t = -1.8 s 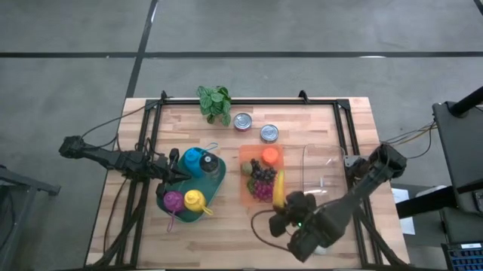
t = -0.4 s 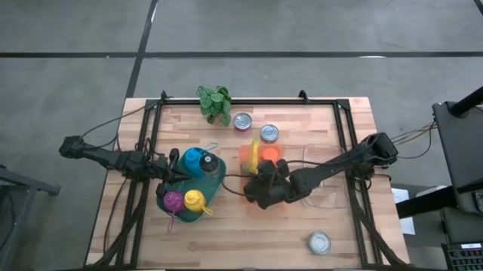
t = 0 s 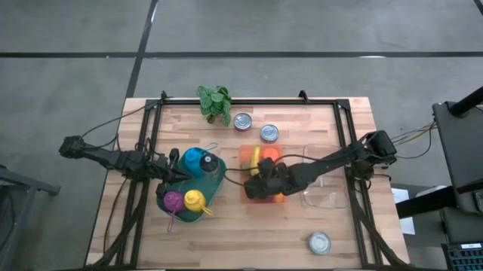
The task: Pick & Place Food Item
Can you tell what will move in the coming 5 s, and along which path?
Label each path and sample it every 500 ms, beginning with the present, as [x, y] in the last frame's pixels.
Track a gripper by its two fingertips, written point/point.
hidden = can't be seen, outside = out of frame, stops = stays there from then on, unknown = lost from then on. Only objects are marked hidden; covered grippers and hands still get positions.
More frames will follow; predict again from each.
robot's right gripper: [252, 177]/[256, 175] [248, 177]/[253, 174] [246, 178]/[255, 172] [250, 165]/[259, 158] [258, 159]/[267, 149] [279, 154]/[288, 142] [292, 147]/[299, 133] [276, 139]/[283, 125] [258, 132]/[265, 119] [251, 128]/[259, 115] [249, 123]/[257, 112]

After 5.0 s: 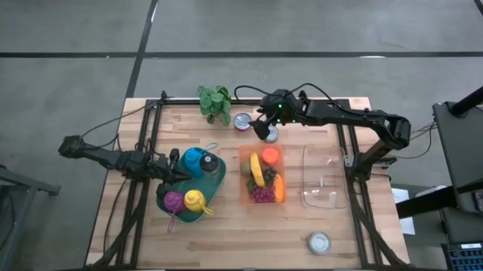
robot's left gripper: [192, 178]/[191, 179] [192, 178]/[191, 179] [192, 177]/[192, 178] [191, 180]/[190, 181] [175, 162]/[175, 164] [150, 124]/[150, 125] [167, 132]/[167, 133] [186, 142]/[186, 143] [210, 118]/[210, 118] [221, 106]/[222, 107] [223, 100]/[223, 100]
robot's right gripper: [249, 123]/[257, 112] [248, 126]/[253, 113] [247, 125]/[253, 113] [247, 123]/[253, 113] [247, 123]/[253, 112] [247, 122]/[254, 110] [247, 119]/[255, 108] [245, 117]/[254, 107] [244, 119]/[252, 108] [244, 123]/[250, 110] [238, 109]/[243, 104]

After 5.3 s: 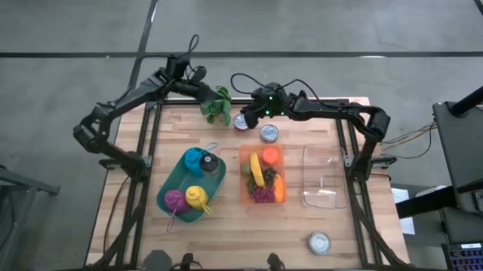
robot's left gripper: [223, 99]/[223, 99] [226, 101]/[227, 101] [230, 111]/[230, 111] [222, 112]/[223, 112] [227, 121]/[228, 121] [234, 123]/[234, 123] [235, 123]/[236, 123] [232, 124]/[233, 124] [230, 125]/[231, 125] stops
robot's right gripper: [240, 111]/[242, 109] [246, 105]/[246, 105] [247, 107]/[247, 107] [248, 111]/[248, 111] [247, 117]/[247, 117] [253, 116]/[254, 116] [253, 115]/[253, 115] [253, 115]/[253, 115] [249, 115]/[249, 115] [247, 117]/[248, 116] [243, 119]/[243, 119]

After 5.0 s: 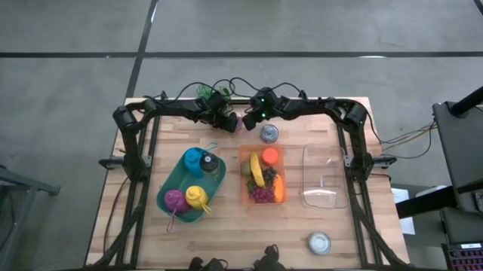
robot's left gripper: [228, 125]/[228, 125] [225, 127]/[226, 127] [225, 125]/[226, 125] [224, 108]/[224, 108] [221, 98]/[222, 99] [223, 96]/[223, 96] [223, 97]/[224, 97] [223, 97]/[224, 97] [223, 97]/[224, 97] [224, 107]/[225, 107] [225, 105]/[226, 105]
robot's right gripper: [243, 119]/[243, 119] [237, 117]/[237, 117] [237, 117]/[237, 117] [241, 116]/[241, 116] [255, 109]/[255, 109] [272, 104]/[272, 104] stops

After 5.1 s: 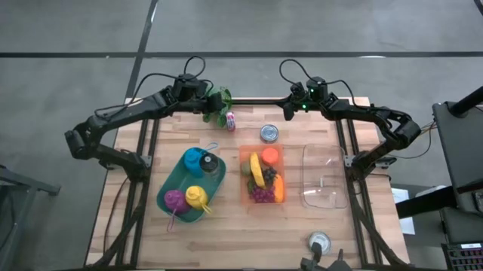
robot's left gripper: [225, 105]/[226, 105] [218, 97]/[219, 98] [218, 97]/[218, 98] [218, 97]/[218, 98] [218, 97]/[218, 98] [218, 98]/[218, 99] [217, 99]/[218, 99] [217, 100]/[217, 101] stops
robot's right gripper: [274, 102]/[274, 102] [274, 102]/[274, 102] [274, 102]/[274, 102] [274, 102]/[274, 102] [261, 99]/[261, 99] [241, 102]/[241, 102] [236, 104]/[236, 104] [231, 113]/[238, 110] [222, 121]/[232, 116] [220, 121]/[231, 114] [223, 118]/[235, 111]

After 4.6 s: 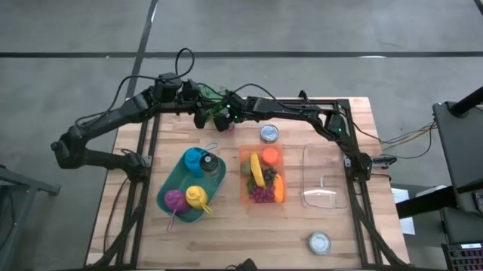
robot's right gripper: [220, 120]/[231, 114] [224, 118]/[235, 112] [227, 116]/[239, 112] [225, 111]/[238, 111] [226, 110]/[238, 114] [227, 111]/[239, 115] [224, 112]/[236, 115] [225, 113]/[238, 116] [225, 114]/[238, 116] [227, 114]/[236, 116] [230, 115]/[235, 115]

